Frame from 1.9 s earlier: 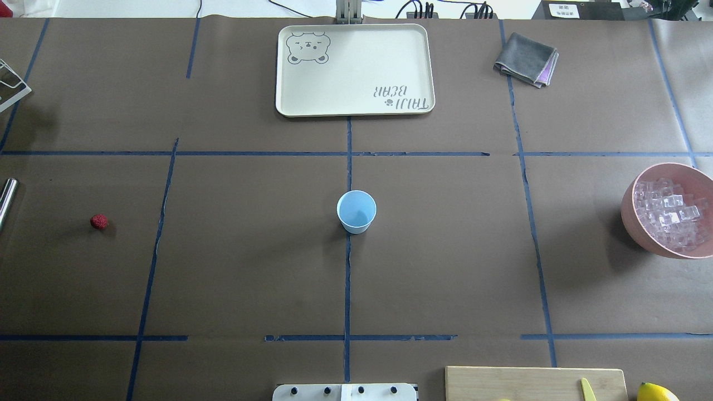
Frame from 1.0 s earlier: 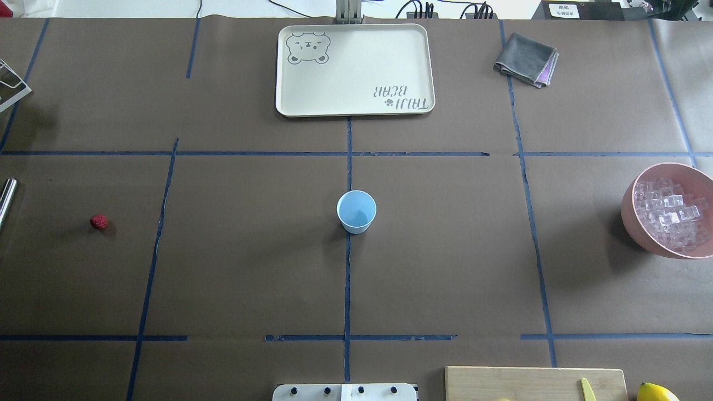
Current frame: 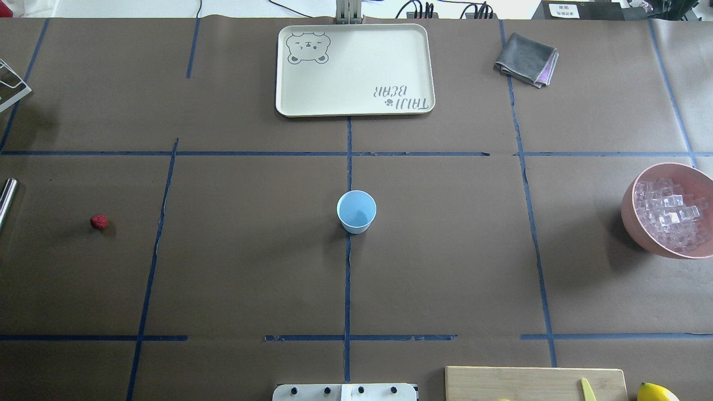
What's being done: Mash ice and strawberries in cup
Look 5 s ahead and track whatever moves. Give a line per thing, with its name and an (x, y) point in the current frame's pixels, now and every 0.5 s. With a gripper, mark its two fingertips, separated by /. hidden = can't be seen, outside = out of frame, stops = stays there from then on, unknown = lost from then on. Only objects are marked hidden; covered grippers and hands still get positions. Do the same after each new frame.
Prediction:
robot's right gripper: outside outside outside (684, 185)/outside (659, 202)/(700, 205) (649, 212)/(684, 213) (653, 217)/(687, 218) (654, 220)/(687, 221) (652, 222)/(683, 223) (654, 223)/(680, 224) (656, 224)/(677, 224)

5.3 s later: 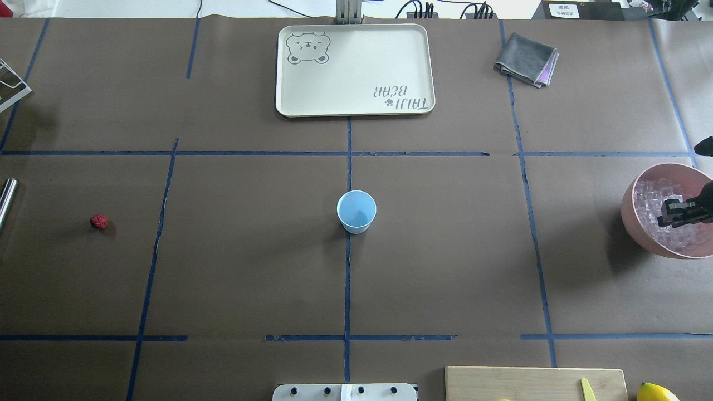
clear ice cube: (663, 223) (636, 202) (592, 177) (439, 189) (339, 197) (335, 202) (339, 203) (343, 204) (346, 206) (354, 213) (356, 214)
robot's right gripper: (659, 223)/(671, 223) (667, 216)/(678, 216) (585, 175)/(597, 175) (435, 187)/(447, 188) (335, 198)/(345, 200) (335, 203)/(346, 205) (344, 205)/(355, 207) (349, 207)/(360, 209) (343, 205)/(365, 209) (335, 202)/(372, 209) (333, 200)/(378, 209)

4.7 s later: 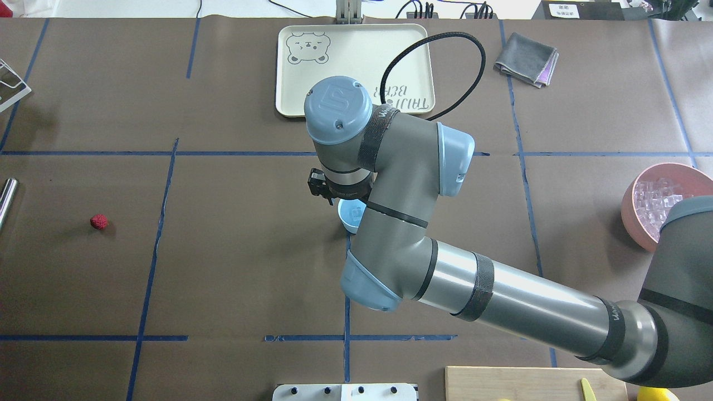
robot's right gripper: (335, 202)/(375, 209) (334, 197)/(379, 206) (420, 169)/(470, 176) (567, 172)/(618, 171) (672, 205)/outside (688, 211)/outside (684, 212)/outside (679, 220)/(711, 214) (673, 217)/(701, 211) stops

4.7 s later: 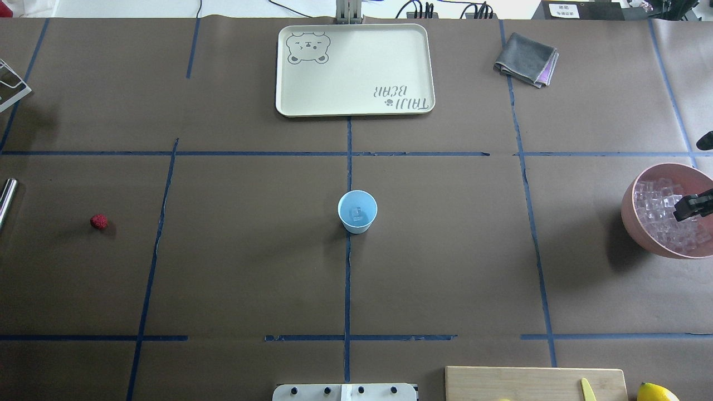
clear ice cube: (680, 216) (686, 217) (692, 218) (692, 213) (608, 177) (503, 181) (405, 186) (361, 197) (352, 207) (354, 212) (357, 214)
robot's right gripper: (677, 218)/(700, 214) (678, 219)/(700, 215) (684, 218)/(695, 215) (694, 215)/(705, 212) (599, 176)/(610, 174) (464, 177)/(475, 176) (378, 190)/(389, 190) (353, 195)/(364, 194) (347, 208)/(358, 207) (346, 210)/(358, 210) (335, 210)/(370, 208)

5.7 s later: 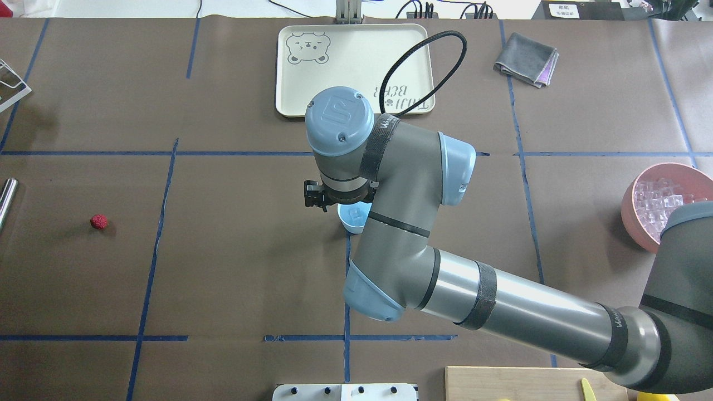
robot's right gripper: (327, 207)/(372, 204) (336, 193)/(381, 191) (407, 165)/(454, 166) (520, 165)/(568, 162) (607, 185)/(653, 180) (644, 194)/(689, 188) (652, 201)/(689, 197) (657, 207)/(691, 201) stops

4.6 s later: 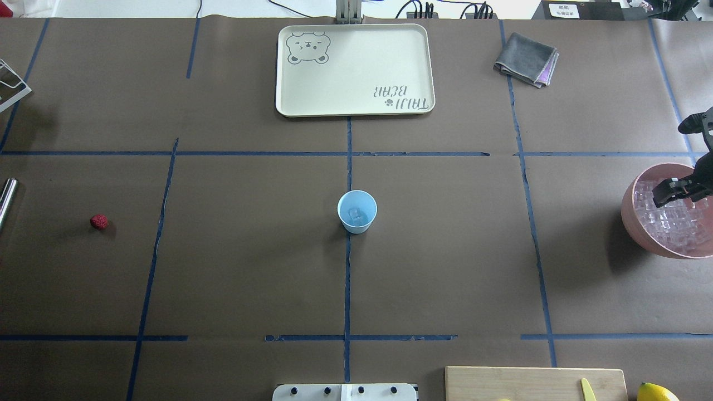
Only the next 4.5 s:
clear ice cube: (665, 203) (664, 204) (663, 205) (668, 203) (682, 189) (642, 157) (532, 154) (426, 186) (360, 210) (356, 212)
robot's right gripper: (656, 204)/(689, 198) (658, 204)/(691, 199) (660, 207)/(692, 202) (666, 206)/(683, 204) (689, 188)/(701, 187) (660, 157)/(671, 156) (527, 151)/(538, 149) (417, 187)/(429, 185) (364, 209)/(375, 208) (353, 209)/(364, 208)

